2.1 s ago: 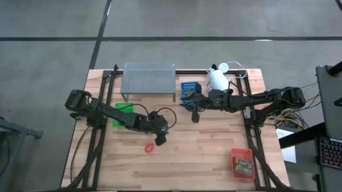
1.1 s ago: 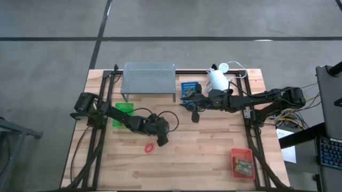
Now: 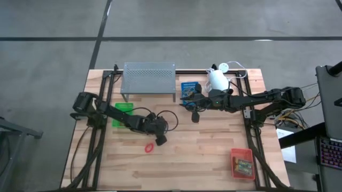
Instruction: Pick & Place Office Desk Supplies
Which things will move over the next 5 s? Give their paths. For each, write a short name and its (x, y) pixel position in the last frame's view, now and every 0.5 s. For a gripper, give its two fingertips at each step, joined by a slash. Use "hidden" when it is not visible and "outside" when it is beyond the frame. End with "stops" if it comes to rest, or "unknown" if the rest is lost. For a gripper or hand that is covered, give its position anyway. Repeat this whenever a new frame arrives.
robot's left gripper: (164, 128)/(165, 131) (164, 124)/(165, 127) (158, 122)/(160, 125) (153, 122)/(158, 126) (152, 125)/(158, 129) (154, 123)/(160, 127) (154, 124)/(160, 128) (155, 124)/(159, 128) (156, 125)/(158, 127) stops

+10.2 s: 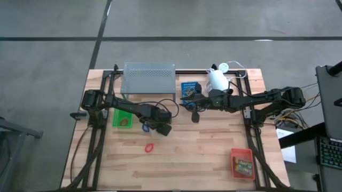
robot's left gripper: (156, 127)/(160, 129) (157, 127)/(160, 129) (156, 129)/(159, 131) (157, 129)/(160, 131) (157, 130)/(159, 130) (157, 129)/(159, 130) (156, 128)/(158, 129) (157, 125)/(158, 125) (158, 116)/(159, 117) (151, 112)/(152, 113) (135, 114)/(136, 115)

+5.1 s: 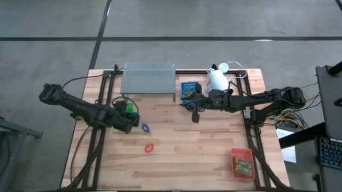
robot's left gripper: (130, 115)/(132, 116) (118, 116)/(120, 116) (120, 117)/(121, 117) (125, 116)/(126, 117) (124, 119)/(126, 119) (124, 118)/(129, 119) (122, 119)/(128, 120) (123, 116)/(129, 117) (131, 109)/(137, 112) (142, 116)/(146, 122) (144, 128)/(145, 135)

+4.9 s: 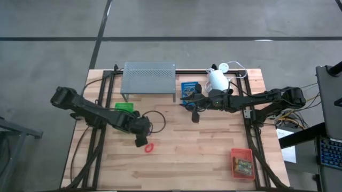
robot's left gripper: (144, 126)/(146, 133) (145, 129)/(145, 136) (146, 129)/(145, 136) (146, 130)/(145, 136) (147, 130)/(146, 136) (147, 130)/(147, 135) (147, 130)/(147, 134) (147, 130)/(147, 134) (149, 128)/(148, 132) (147, 127)/(148, 131) (147, 122)/(149, 126)

